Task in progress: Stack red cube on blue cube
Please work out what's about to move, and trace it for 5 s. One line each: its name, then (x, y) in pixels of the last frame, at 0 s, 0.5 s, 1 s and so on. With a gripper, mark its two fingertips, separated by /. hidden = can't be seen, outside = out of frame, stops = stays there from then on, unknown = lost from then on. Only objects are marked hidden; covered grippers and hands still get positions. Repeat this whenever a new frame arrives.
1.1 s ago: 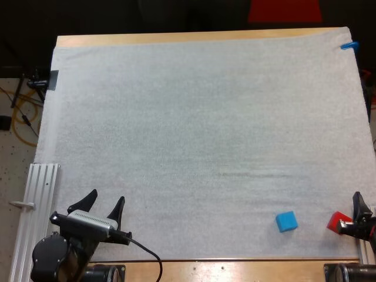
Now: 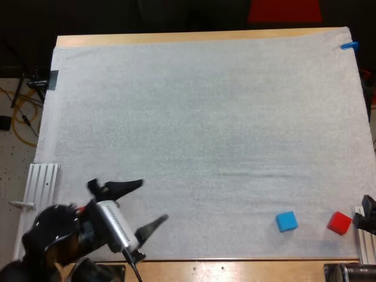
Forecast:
red cube: (340, 223) (340, 223) (340, 223) (340, 223) (339, 223) (339, 224) (339, 221) (339, 213) (334, 213) hidden (288, 218)
robot's left gripper: (148, 212)/(151, 189) (187, 245)/(207, 230) (199, 244)/(220, 229) stops
robot's right gripper: outside outside (367, 221)/(364, 190) (349, 243)/(345, 215) (343, 239)/(338, 213) (340, 236)/(334, 212) (338, 232)/(333, 217) (349, 217)/(344, 200) (323, 220)/(315, 203) (295, 225)/(285, 210) (293, 227)/(283, 213)

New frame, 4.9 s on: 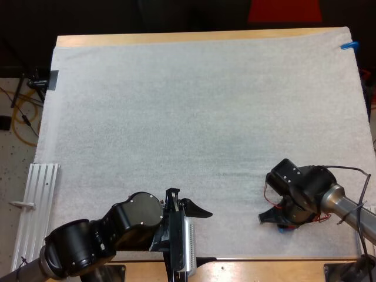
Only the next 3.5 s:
robot's left gripper: (198, 245)/(219, 230) (198, 245)/(219, 230) (188, 212)/(205, 192) (116, 141)/(110, 112) (104, 150)/(94, 123) (106, 198)/(92, 182) (110, 205)/(97, 185) (110, 207)/(98, 186)
robot's right gripper: (292, 227)/(282, 213) (297, 231)/(281, 209) (284, 196)/(268, 169) (325, 142)/(320, 113) outside outside (366, 200)/(371, 182) (357, 204)/(360, 184)

